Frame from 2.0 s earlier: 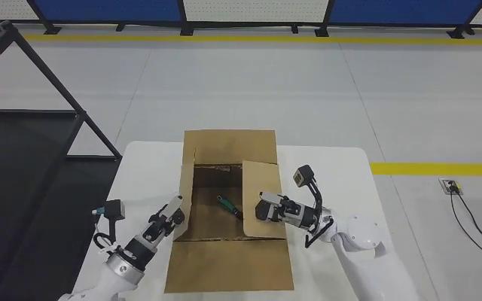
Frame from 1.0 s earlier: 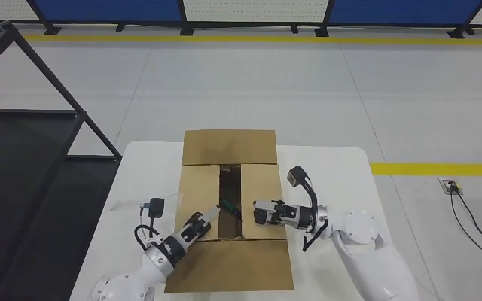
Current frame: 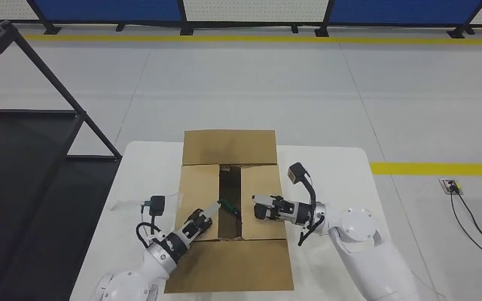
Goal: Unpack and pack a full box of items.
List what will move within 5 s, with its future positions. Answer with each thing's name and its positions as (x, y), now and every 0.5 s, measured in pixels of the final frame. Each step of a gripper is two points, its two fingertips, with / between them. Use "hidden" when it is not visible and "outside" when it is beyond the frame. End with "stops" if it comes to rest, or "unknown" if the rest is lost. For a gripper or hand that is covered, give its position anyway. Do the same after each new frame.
robot's left gripper: (204, 215)/(218, 202) (178, 205)/(178, 197) (136, 232)/(120, 228) (140, 238)/(123, 226) (149, 270)/(144, 260) (155, 276)/(154, 267) (162, 278)/(156, 265) (161, 261)/(138, 244) (151, 275)/(143, 258) (177, 281)/(173, 267) (178, 242)/(159, 227)
robot's right gripper: (255, 196)/(257, 208) (272, 171)/(268, 186) (281, 174)/(274, 186) (280, 161)/(276, 178) (282, 133)/(283, 150) (278, 132)/(283, 150) (272, 131)/(278, 152) (279, 125)/(276, 144) (272, 136)/(271, 151) (268, 151)/(269, 162) (263, 167)/(267, 175)

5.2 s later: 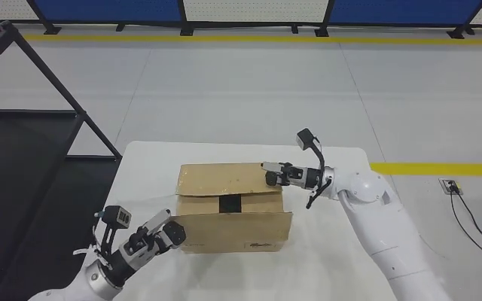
clear tape strip: (146, 203) (146, 203) (146, 203) (146, 203) (146, 203) (146, 203) (146, 202) (148, 195) (149, 188) (152, 182) (156, 180)
robot's left gripper: (182, 230)/(166, 211) (185, 208)/(176, 183) (188, 204)/(184, 177) (148, 214)/(127, 191) (142, 225)/(121, 199) (155, 224)/(139, 194) (164, 208)/(143, 179) (145, 191)/(111, 168) (144, 186)/(108, 166) (140, 173)/(96, 156) (138, 169)/(91, 154)
robot's right gripper: (263, 164)/(268, 176) (265, 157)/(268, 179) (265, 167)/(265, 190) (267, 177)/(267, 194) (270, 175)/(267, 191) (269, 181)/(267, 197) (267, 185)/(267, 201) (268, 185)/(268, 201) (267, 186)/(267, 201) (269, 186)/(269, 201) (269, 176)/(270, 195)

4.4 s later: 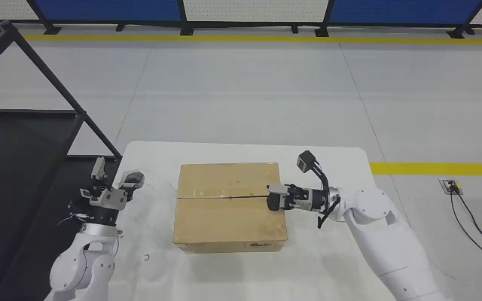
clear tape strip: (151, 183) (155, 181) (160, 179) (156, 187) (150, 197) (145, 208) (152, 206) (161, 205) (164, 202) (159, 196) (151, 190)
robot's left gripper: (140, 175)/(98, 157) (139, 170)/(92, 154) (143, 162)/(98, 148) (125, 172)/(79, 159) (97, 207)/(57, 191) (122, 224)/(91, 203) (151, 220)/(130, 195) (166, 215)/(147, 188) (175, 209)/(156, 180) (166, 189)/(138, 163) (143, 186)/(108, 165)
robot's right gripper: (269, 186)/(269, 201) (269, 177)/(270, 196) (269, 177)/(269, 196) (268, 177)/(269, 196) (263, 175)/(266, 195) stops

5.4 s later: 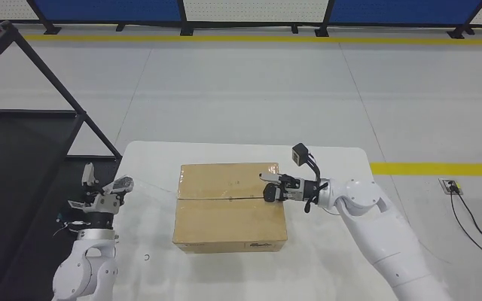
clear tape strip: (145, 187) (153, 179) (170, 178) (191, 174) (206, 172) (215, 175) (222, 187) (227, 197) (231, 199) stops
robot's left gripper: (128, 180)/(87, 164) (134, 168)/(91, 153) (174, 165)/(149, 147) (210, 172)/(206, 153) (230, 179)/(238, 162) (241, 179)/(258, 166) (248, 180)/(272, 170) (255, 179)/(285, 170) (265, 182)/(299, 173) (262, 172)/(291, 162) (136, 177)/(116, 156)
robot's right gripper: (261, 174)/(266, 194) (264, 173)/(268, 193) (270, 175)/(273, 195) (274, 177)/(275, 197) (287, 174)/(283, 193) (295, 175)/(289, 194) (303, 173)/(294, 192) (327, 173)/(311, 191) (338, 177)/(319, 193) (335, 177)/(317, 194) (335, 162)/(316, 184)

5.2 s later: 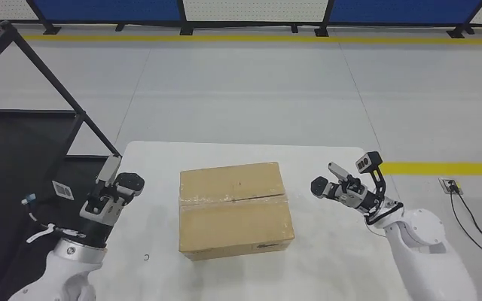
robot's left gripper: (135, 177)/(114, 156) (111, 190)/(78, 167) (113, 195)/(77, 173) (118, 202)/(88, 178) (114, 201)/(82, 178) (117, 195)/(86, 172) (123, 191)/(94, 167) (128, 189)/(102, 164) (129, 188)/(104, 163) (134, 186)/(111, 161) (134, 186)/(112, 160)
robot's right gripper: (331, 164)/(312, 185) (258, 160)/(257, 185) (243, 168)/(246, 193) (187, 189)/(197, 199) (184, 201)/(185, 201) (190, 198)/(191, 198) (205, 199)/(205, 199) (229, 195)/(230, 195) (249, 192)/(250, 193) (267, 189)/(267, 190) (284, 186)/(285, 187)

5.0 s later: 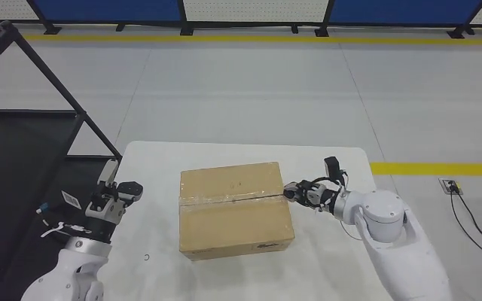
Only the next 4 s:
robot's left gripper: (134, 186)/(112, 160) (135, 184)/(113, 159) (128, 184)/(103, 158) (114, 186)/(82, 162) (107, 187)/(73, 163) (101, 188)/(63, 165) (94, 191)/(50, 169) (95, 193)/(49, 171) (107, 188)/(69, 163)
robot's right gripper: (284, 186)/(285, 187) (285, 191)/(285, 192) (277, 187)/(277, 187) (249, 196)/(249, 196) (226, 200)/(227, 200) (212, 204)/(212, 204) (198, 208)/(199, 209) (184, 199)/(185, 199) (252, 157)/(252, 157)

